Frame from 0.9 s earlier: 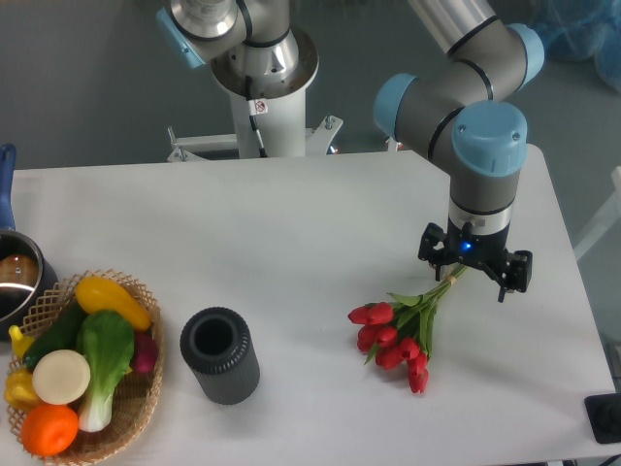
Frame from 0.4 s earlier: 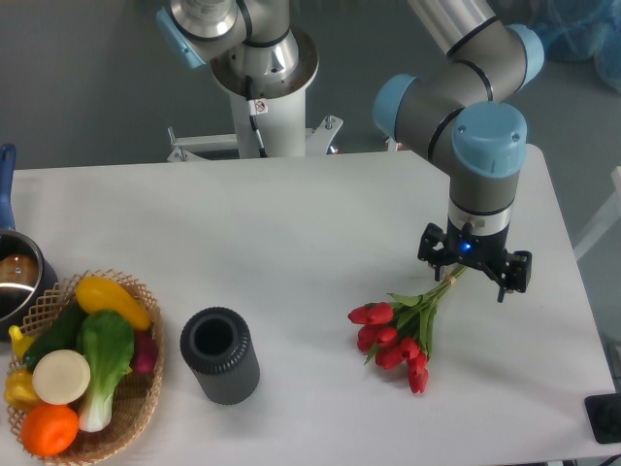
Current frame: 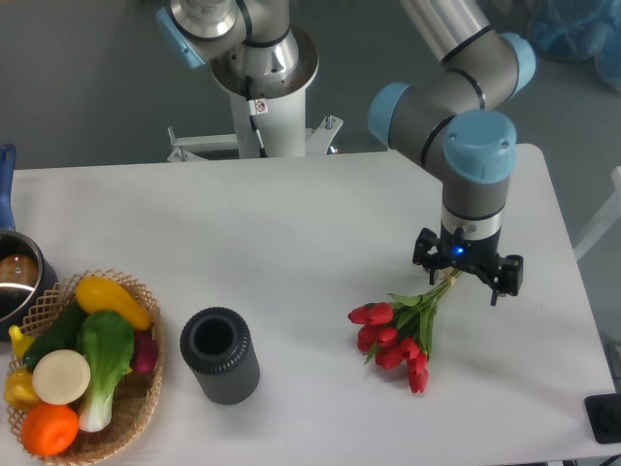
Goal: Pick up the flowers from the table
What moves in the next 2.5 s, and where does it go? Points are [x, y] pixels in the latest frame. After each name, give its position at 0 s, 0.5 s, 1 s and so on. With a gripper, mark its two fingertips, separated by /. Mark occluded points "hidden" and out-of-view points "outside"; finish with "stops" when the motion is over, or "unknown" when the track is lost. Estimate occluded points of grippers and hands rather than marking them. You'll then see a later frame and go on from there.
bouquet of red tulips: [414, 319] [414, 319] [415, 320] [418, 322] [442, 320] [462, 316]
gripper: [494, 300]/[437, 281] [475, 312]/[425, 289] [452, 318]/[406, 293] [426, 316]/[424, 315] [456, 311]/[456, 311] [473, 304]/[473, 304]

